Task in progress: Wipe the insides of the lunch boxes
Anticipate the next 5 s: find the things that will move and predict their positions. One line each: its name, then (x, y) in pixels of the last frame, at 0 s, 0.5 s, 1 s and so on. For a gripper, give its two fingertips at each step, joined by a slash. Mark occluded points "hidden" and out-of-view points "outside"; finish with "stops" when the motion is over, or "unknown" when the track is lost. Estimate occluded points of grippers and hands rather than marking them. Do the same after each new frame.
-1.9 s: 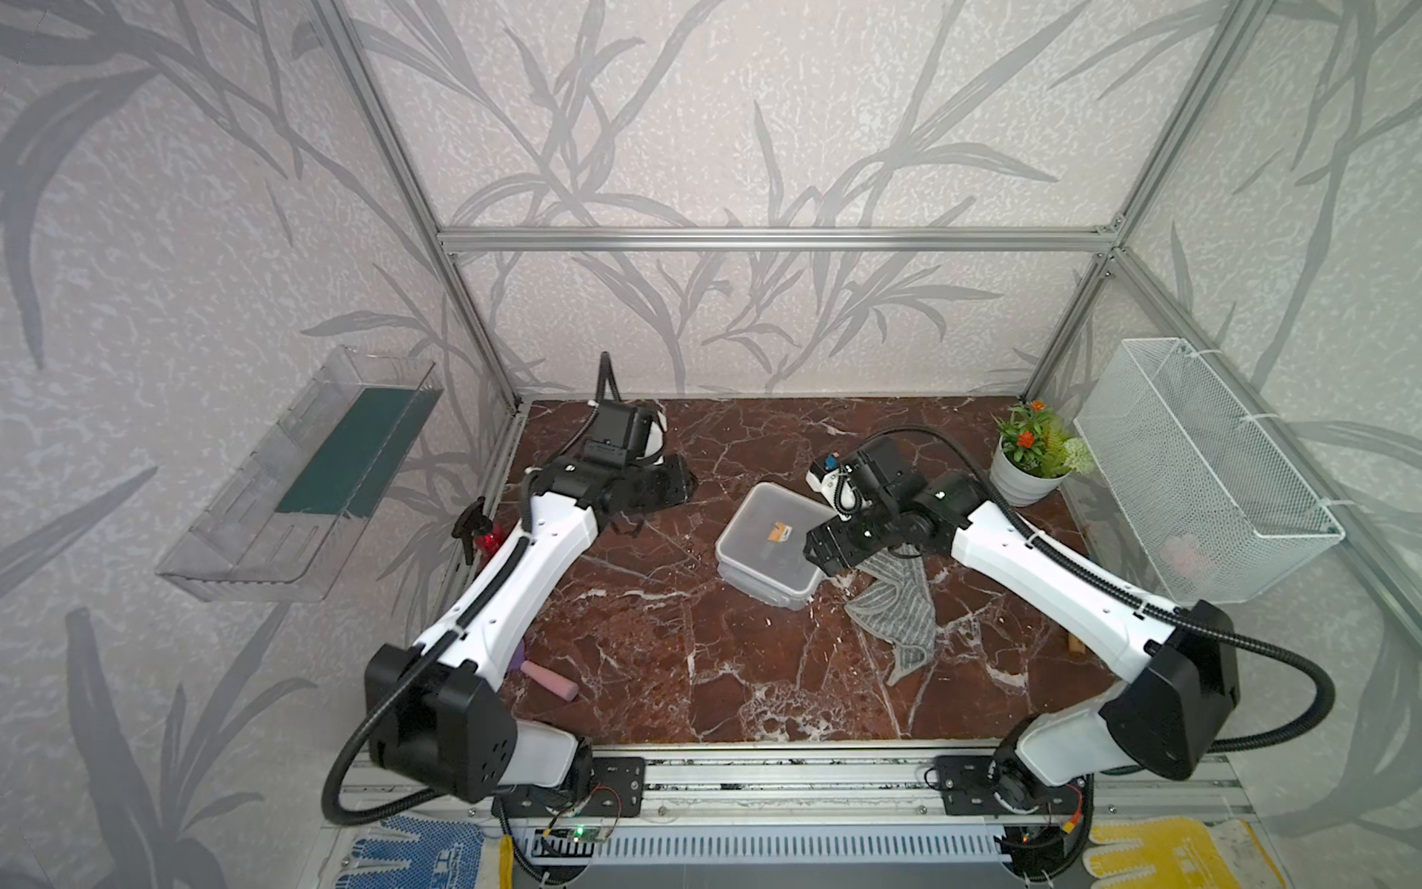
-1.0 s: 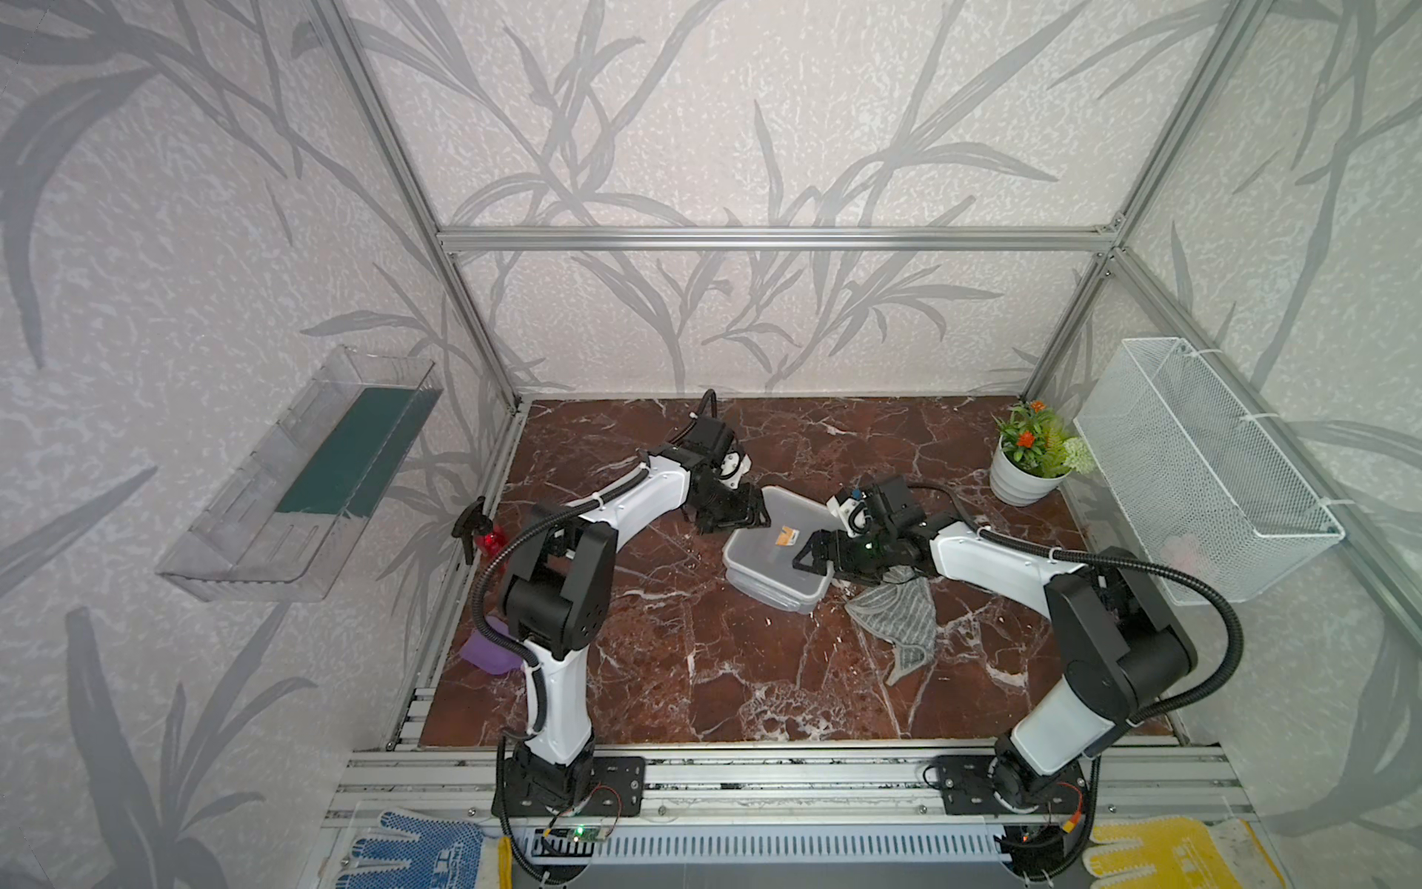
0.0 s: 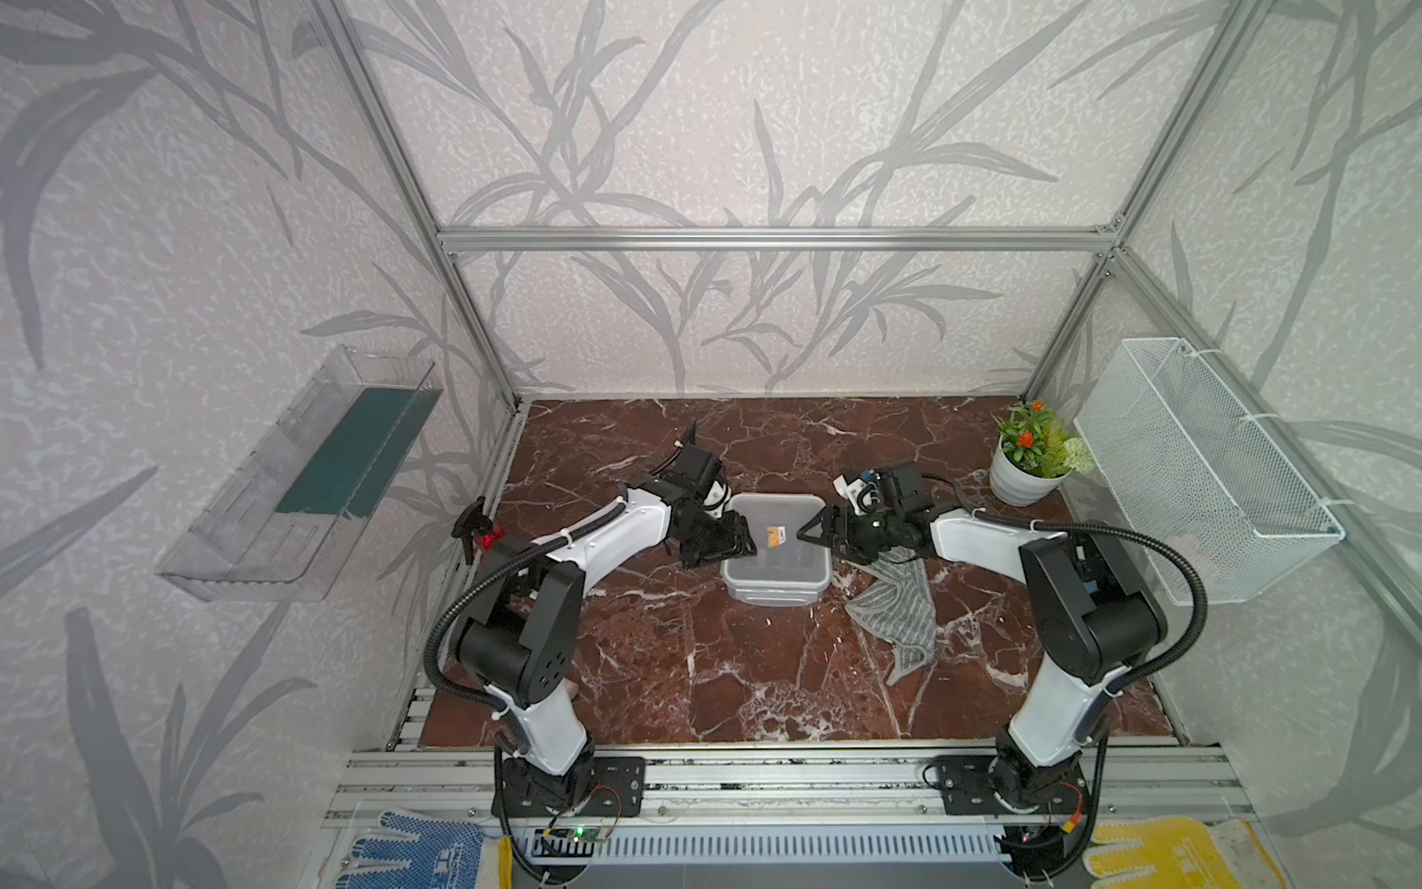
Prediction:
right gripper: (798, 533)/(822, 547) (805, 538)/(828, 553) (811, 540)/(831, 553) (815, 531)/(833, 547) (818, 522)/(833, 540) (819, 524)/(833, 539) (821, 527)/(835, 539) (824, 531)/(837, 542) (830, 537)/(842, 546) (850, 540)/(857, 549) (846, 527)/(854, 537)

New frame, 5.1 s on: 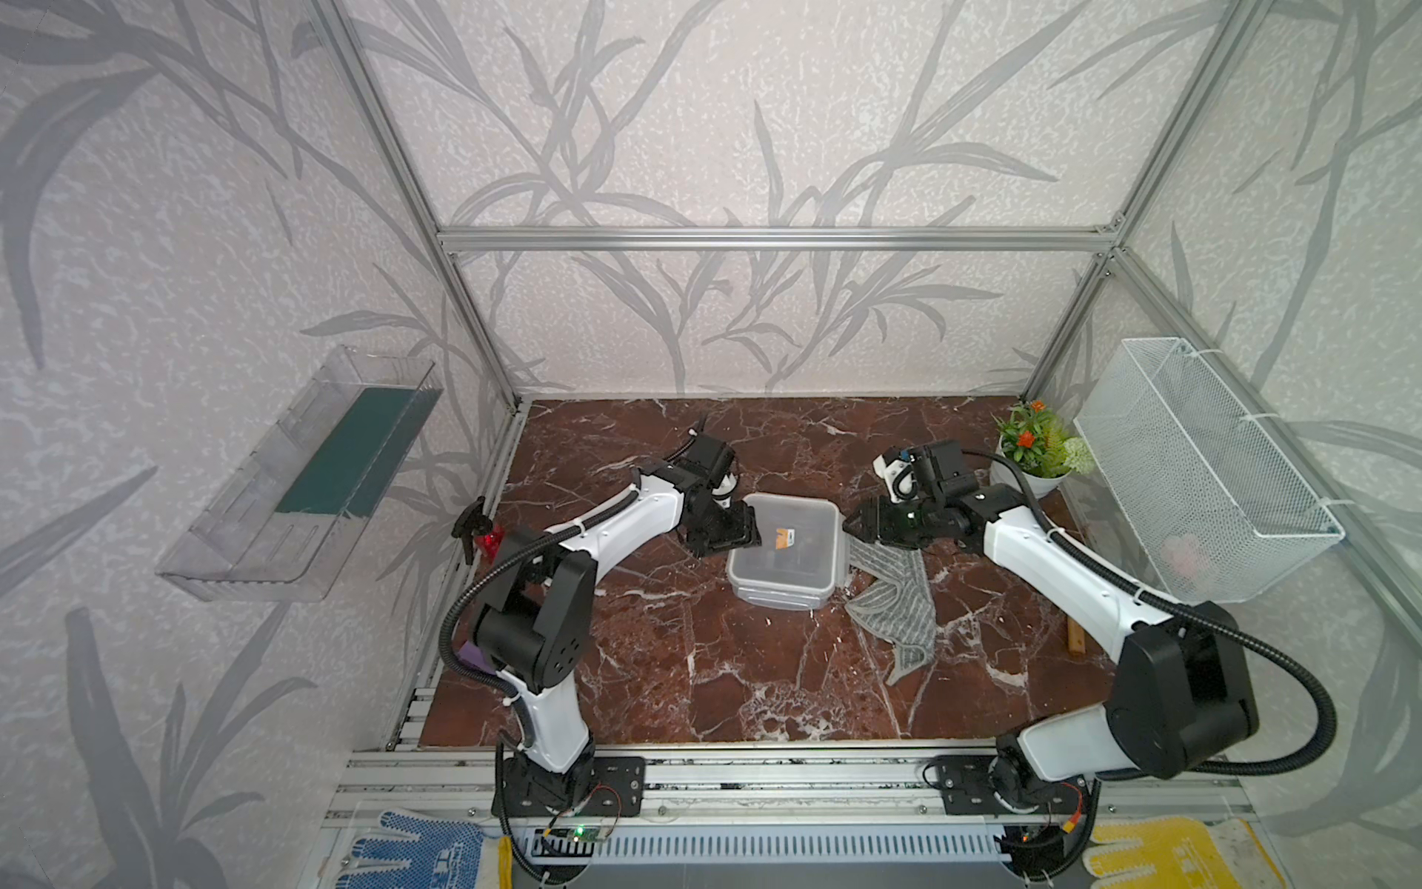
clear plastic lunch box lid: (787, 542) (787, 540) (787, 540) (790, 540) (797, 539) (801, 538) (802, 538) (800, 533) (791, 517) (764, 503) (714, 510)
left gripper: (760, 545)/(758, 529) (744, 531)/(738, 509) (747, 525)/(731, 498) (760, 528)/(740, 511) (753, 532)/(744, 526) (748, 535)/(743, 528) (747, 540)/(742, 533) (743, 539)/(739, 533) (739, 531)/(735, 524) (716, 509)/(712, 502) (661, 491)/(657, 481)
right gripper: (844, 525)/(853, 536) (824, 540)/(844, 553) (809, 540)/(838, 551) (808, 538)/(838, 549) (813, 537)/(842, 549) (818, 536)/(845, 549) (827, 538)/(851, 551) (838, 529)/(851, 540) (830, 507)/(838, 516) (787, 492)/(795, 501) (723, 506)/(732, 515)

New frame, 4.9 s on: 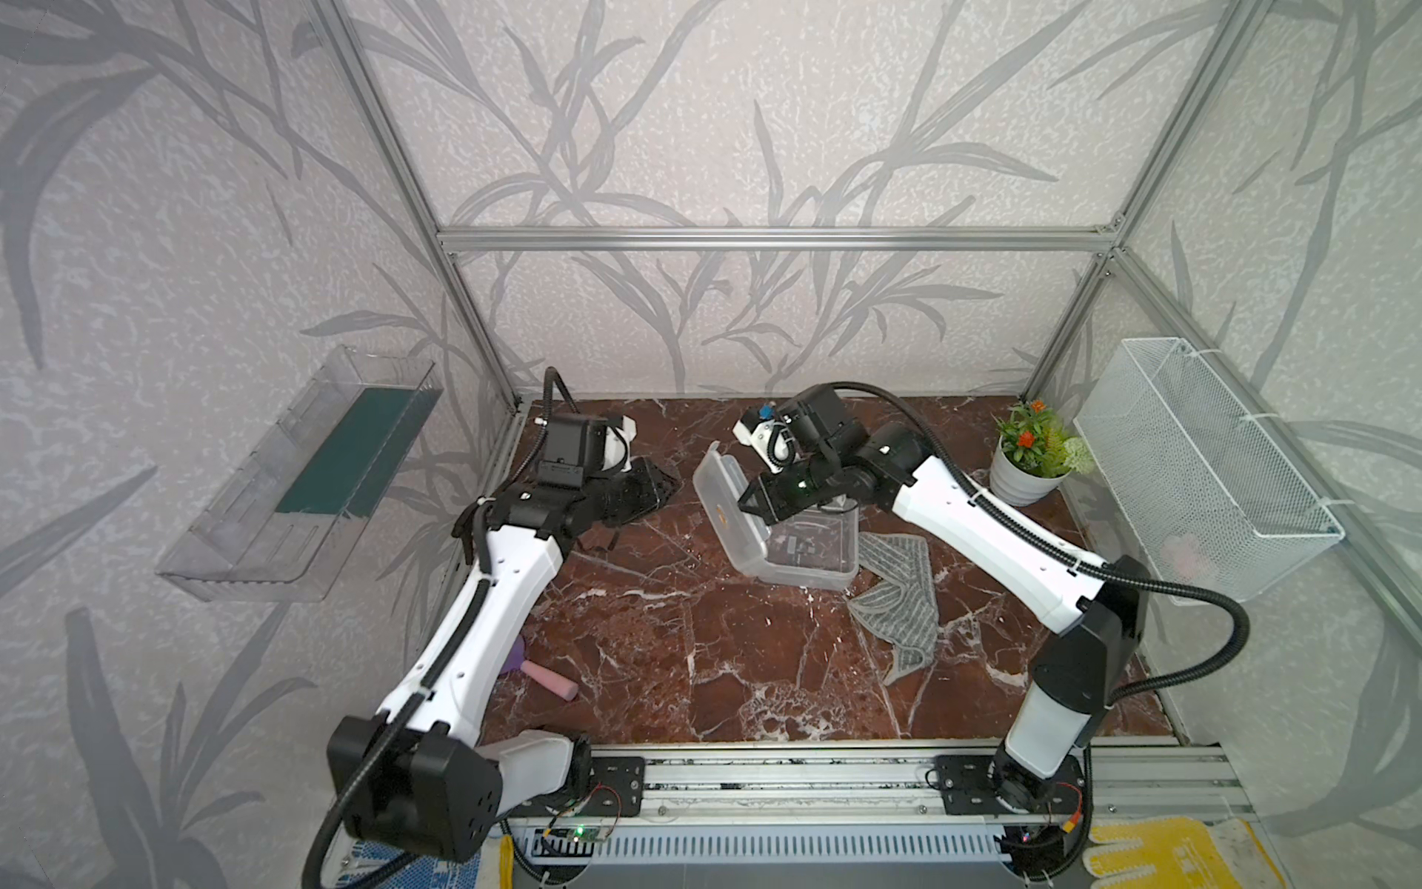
clear plastic lunch box lid: (729, 509) (658, 516) (658, 526) (676, 552) stops
grey striped cloth: (893, 602) (893, 602) (893, 602) (893, 602) (893, 602) (893, 602) (893, 602) (904, 599) (889, 496) (833, 519) (821, 528)
left gripper: (678, 487)/(673, 478) (599, 505)/(594, 492) (583, 519)/(577, 502) (578, 522)/(571, 502) (648, 502)/(642, 479) (745, 516)/(743, 493) (773, 530)/(763, 522) stops
right gripper: (740, 502)/(749, 511) (658, 522)/(669, 533) (633, 556)/(646, 567) (631, 589)/(659, 610) (766, 519)/(791, 549) (854, 538)/(865, 566) (884, 564)/(889, 588) (897, 569)/(904, 582) (892, 488)/(899, 501) (829, 514)/(838, 524) (805, 539)/(815, 548)

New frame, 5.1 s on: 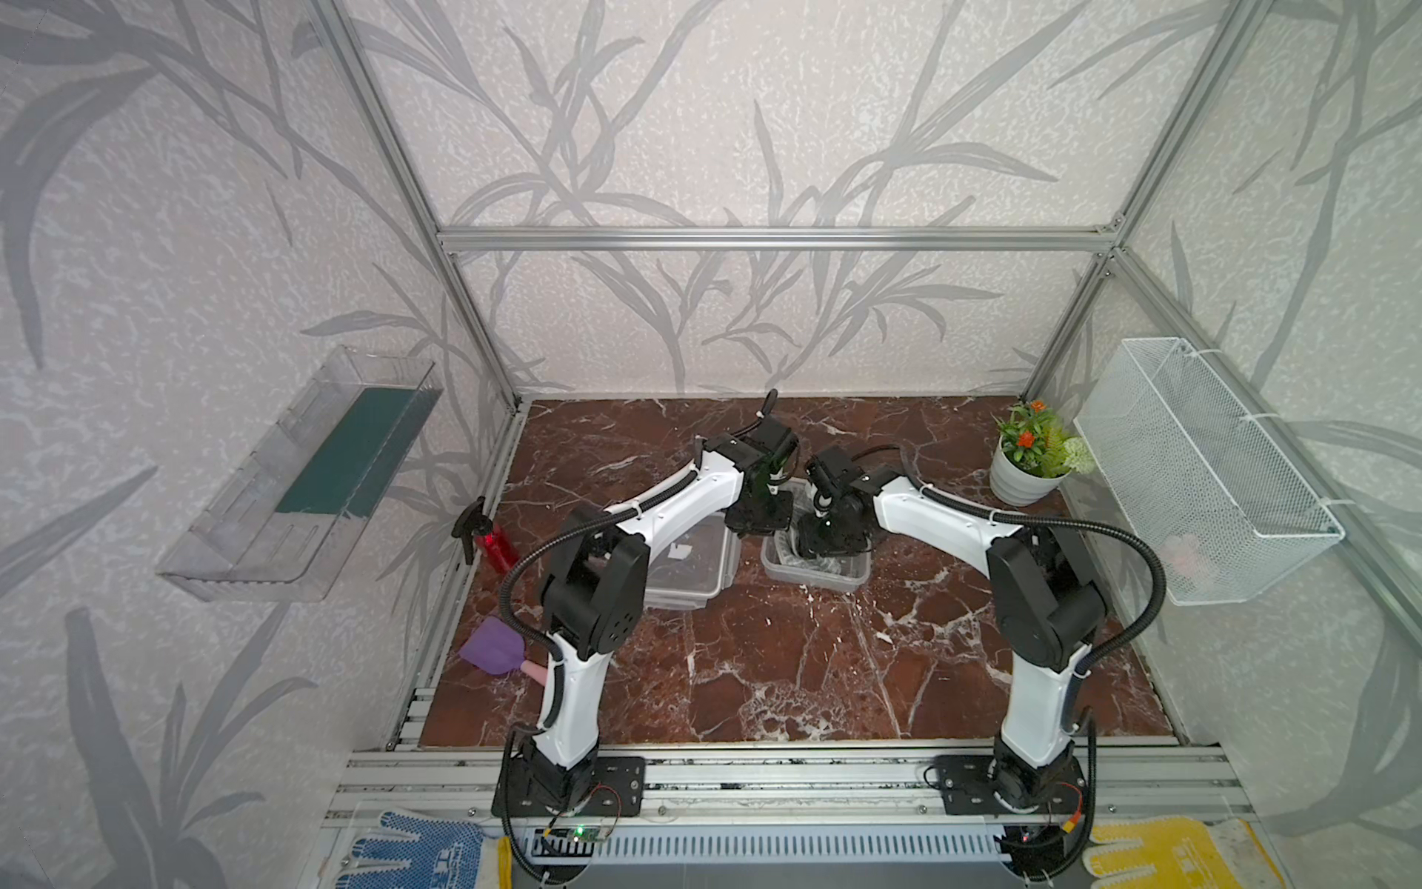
clear plastic lunch box: (818, 536) (824, 525) (827, 509) (828, 517) (824, 516) (813, 516) (794, 502) (805, 497) stops
grey striped cloth: (820, 529) (818, 520) (827, 507) (822, 510) (811, 507) (802, 509) (802, 500) (816, 493) (825, 492) (811, 489) (802, 496)
left gripper: (771, 533)/(760, 531) (775, 529)/(764, 527) (778, 522)/(767, 520) (779, 530)/(768, 528) (775, 525)/(764, 523) (764, 518)/(753, 516) (750, 503)/(739, 501) (760, 501)/(749, 499) stops
right gripper: (802, 542)/(813, 551) (795, 531)/(807, 540) (802, 518)/(813, 525) (814, 491)/(823, 500) (800, 492)/(809, 501) (787, 507)/(798, 516) (788, 518)/(799, 527) (810, 501)/(821, 509) (819, 479)/(830, 486) (804, 471)/(815, 478) (794, 490)/(806, 497)

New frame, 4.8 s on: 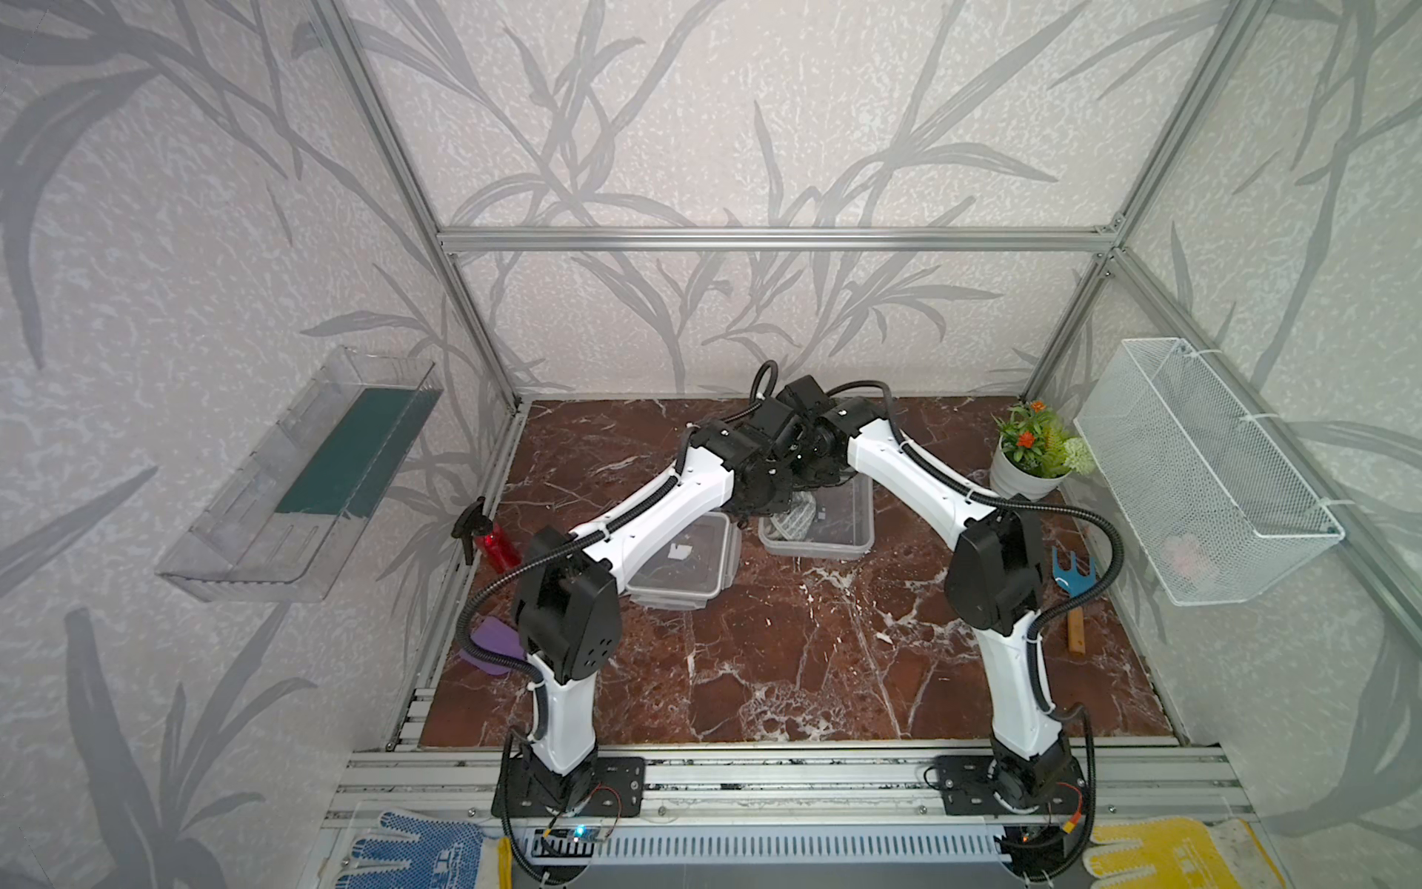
clear plastic lunch box: (815, 505) (804, 501) (823, 504) (828, 508) (815, 523) (808, 536) stops
grey striped cloth: (800, 496) (806, 497) (837, 497) (853, 470) (879, 455) (906, 485) (908, 529) (908, 504) (916, 524) (924, 545) (902, 502)
left gripper: (769, 513)/(758, 511) (761, 505)/(750, 503) (776, 509)/(765, 507) (782, 516)/(771, 514) (773, 530)/(762, 527) (774, 543)/(753, 541) (786, 538)/(750, 537) (800, 500)/(772, 496) (790, 489)/(775, 473) (780, 478)/(778, 451) (818, 482)/(829, 456)
right gripper: (789, 478)/(800, 485) (803, 508)/(814, 516) (834, 496)/(845, 504) (850, 456)/(858, 465) (881, 439)/(887, 450) (903, 458)/(909, 474) (894, 486)/(897, 513) (897, 466)/(897, 495) (903, 474)/(904, 503) (909, 482)/(911, 511) (889, 460)/(904, 480)

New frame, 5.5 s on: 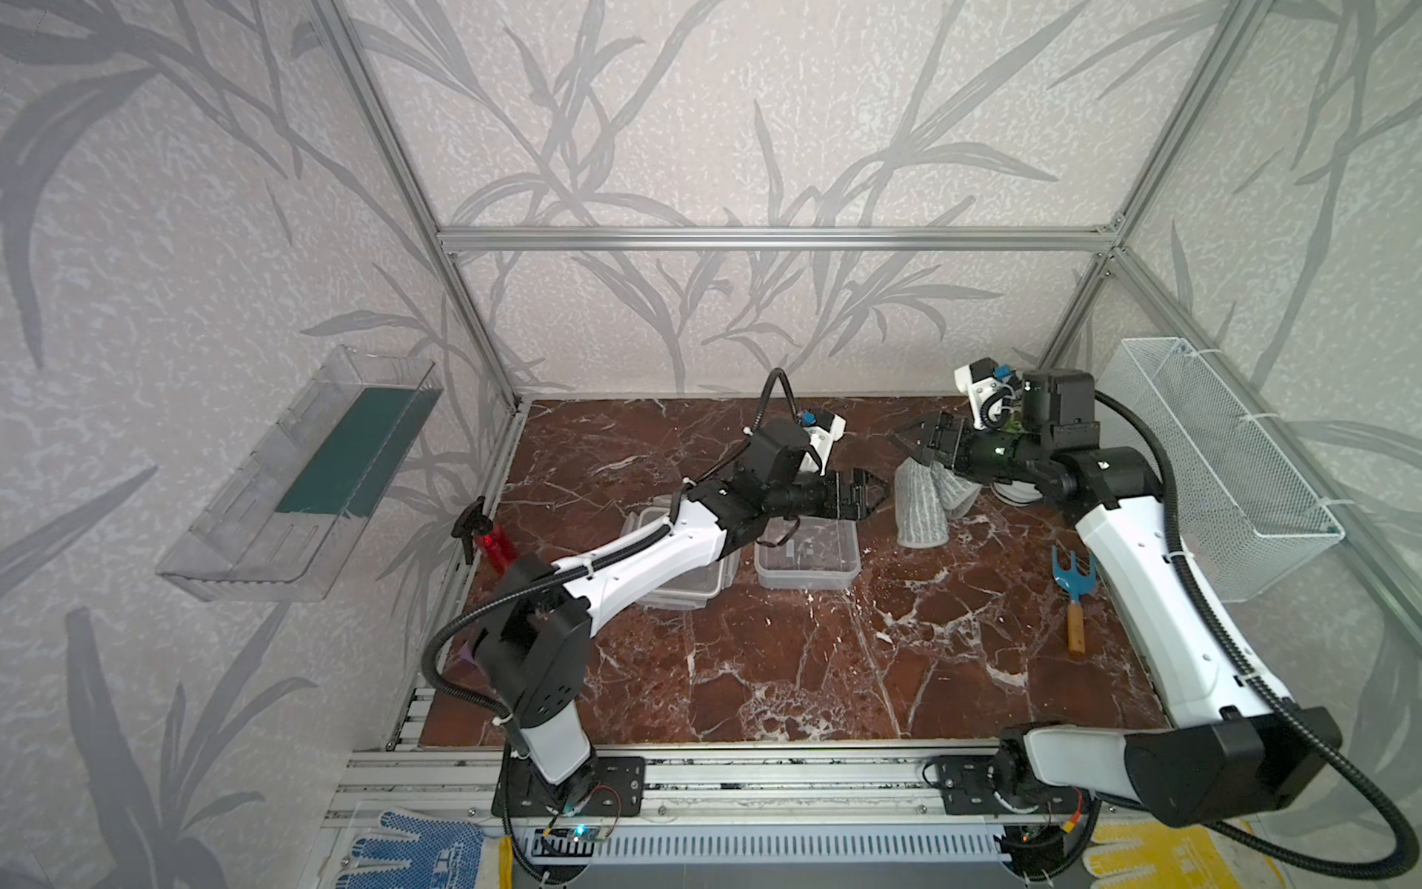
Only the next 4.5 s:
grey striped cloth: (931, 498) (937, 490) (922, 508) (907, 520) stops
left gripper: (878, 511)/(889, 485) (911, 495)/(919, 477) (927, 494)/(935, 475) (871, 489)/(878, 457) (675, 527)/(684, 498) (581, 557)/(607, 548) (587, 547)/(618, 540) stops
right gripper: (895, 433)/(915, 458) (910, 433)/(928, 458) (919, 435)/(940, 461) (930, 461)/(943, 489) (929, 516)/(937, 543) (921, 529)/(928, 557) (913, 531)/(920, 560) stops

